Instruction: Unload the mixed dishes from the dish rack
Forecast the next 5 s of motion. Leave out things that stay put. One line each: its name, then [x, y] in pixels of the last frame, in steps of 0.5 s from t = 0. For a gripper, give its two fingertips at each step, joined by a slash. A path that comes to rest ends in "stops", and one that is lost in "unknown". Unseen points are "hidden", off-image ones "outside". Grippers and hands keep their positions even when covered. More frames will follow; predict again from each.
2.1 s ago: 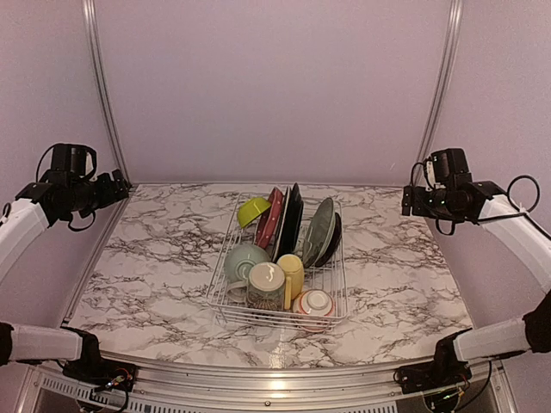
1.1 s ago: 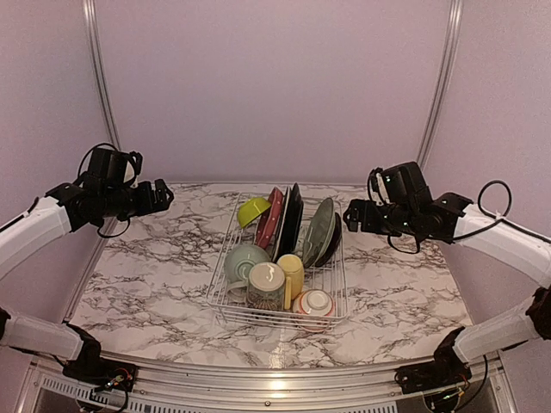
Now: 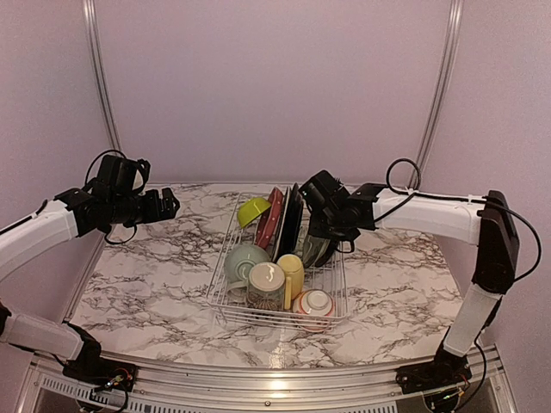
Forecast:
pale green flower plate: [319, 232] [319, 232] [319, 230] [327, 216] [355, 197] [391, 205] [391, 225] [381, 233] stops
robot's left gripper: [148, 212]/[179, 205] [147, 212]/[178, 206] [147, 212]/[178, 206] [147, 212]/[178, 205] [148, 212]/[179, 205] [151, 214]/[183, 208] [152, 214]/[183, 208] [152, 214]/[184, 208] [153, 214]/[184, 208] [154, 215]/[186, 210] [158, 219]/[189, 215]
robot's right gripper: [320, 226]/[332, 228] [327, 225]/[331, 226] [327, 221]/[331, 222] [338, 204]/[342, 205] [367, 199]/[370, 201] [404, 200]/[406, 202] [406, 223]/[408, 226] [394, 227]/[397, 231] [394, 234]/[410, 246] [383, 225]/[410, 232] [336, 208]/[359, 214]

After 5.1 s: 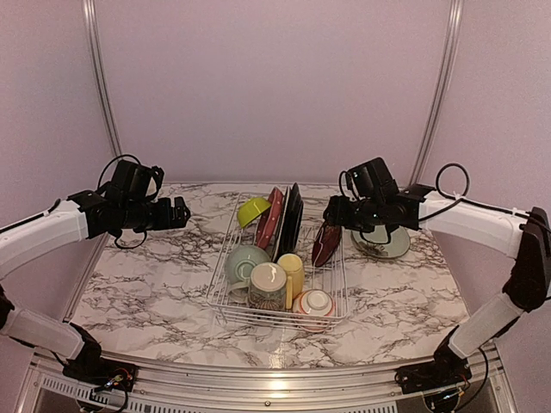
small dark red floral plate: [327, 240] [327, 240] [327, 240] [329, 238] [338, 221] [370, 214] [383, 223] [384, 230] [380, 231] stops
robot's right gripper: [325, 215]/[347, 220] [330, 226]/[343, 228] [334, 227]/[341, 228] [341, 226]/[342, 226] [349, 212]/[350, 212] [390, 199]/[391, 199] [413, 221]/[413, 222] [402, 229]/[403, 230] [397, 228]/[398, 230] [398, 232]/[406, 240] [392, 215]/[410, 225]

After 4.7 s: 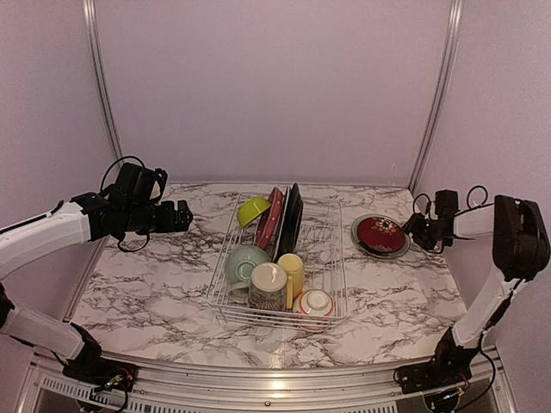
robot's left gripper: [160, 220]/[192, 217] [161, 221]/[193, 218] [168, 223]/[200, 220] [199, 221]/[231, 223] [226, 224]/[255, 228] [237, 228]/[263, 233] [247, 217]/[272, 221] [244, 219]/[269, 223] [237, 222]/[262, 227] [228, 225]/[255, 229] [220, 222]/[249, 226]
robot's right gripper: [402, 228]/[414, 238] [372, 210]/[392, 218] [303, 207]/[327, 210] [286, 213]/[311, 216] [281, 209]/[302, 212] [291, 208]/[303, 210] [295, 209]/[305, 210] [295, 216]/[307, 218] [304, 219]/[308, 219] [305, 213]/[309, 214] [307, 206]/[311, 206]

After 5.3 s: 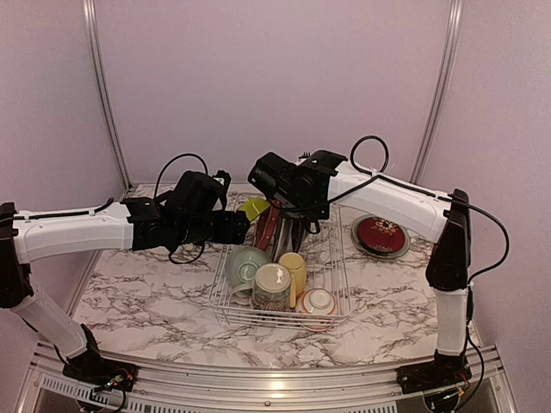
black-rimmed cream plate: [297, 215] [302, 204] [336, 206] [370, 209] [404, 212] [394, 218] [385, 225] [383, 228] [387, 231] stops
robot's right gripper: [308, 205]/[312, 205] [313, 192]/[317, 193] [352, 186]/[356, 186] [410, 193]/[413, 195] [421, 215]/[422, 217] [409, 219]/[410, 221] [400, 228]/[400, 231] [398, 231]/[398, 234] [399, 229]/[404, 240] [407, 229]/[424, 244] [410, 224]/[430, 237]

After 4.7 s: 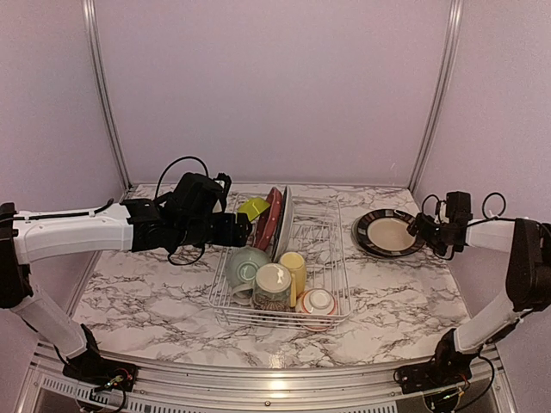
robot's left gripper: [219, 225]/[251, 228] [215, 223]/[248, 225] [214, 224]/[247, 226] [214, 224]/[247, 227] [214, 225]/[248, 228] [206, 227]/[241, 230] [202, 231]/[237, 235] [198, 231]/[233, 235] [196, 233]/[230, 237] [197, 234]/[232, 238] [197, 238]/[232, 241]
robot's right gripper: [408, 228]/[428, 242] [414, 231]/[427, 239] [411, 236]/[415, 238] [412, 219]/[432, 228] [329, 198]/[354, 203] [273, 204]/[299, 207] [281, 217]/[301, 219] [284, 212]/[296, 213] [294, 209]/[295, 209] [292, 207]/[294, 207] [293, 201]/[295, 201]

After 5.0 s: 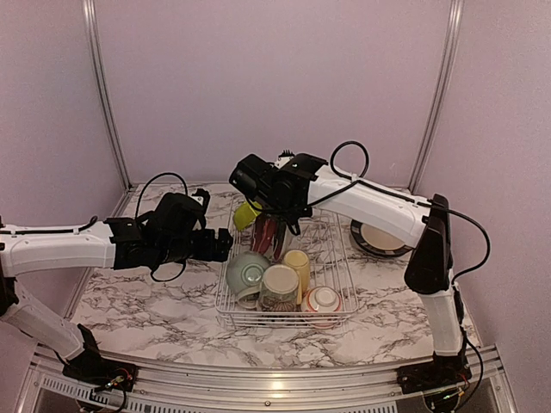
red and teal plate: [282, 222] [292, 201] [322, 205] [363, 202] [393, 206] [389, 219] [387, 224] [388, 228] stops
robot's right gripper: [293, 201]/[295, 201] [302, 177]/[305, 177] [335, 184]/[337, 184] [385, 190]/[386, 191] [417, 202]/[417, 203] [412, 217]/[412, 219] [409, 218]/[411, 221] [409, 218]/[414, 227] [408, 224]/[425, 239] [385, 199]/[410, 209] [287, 199]/[314, 205]

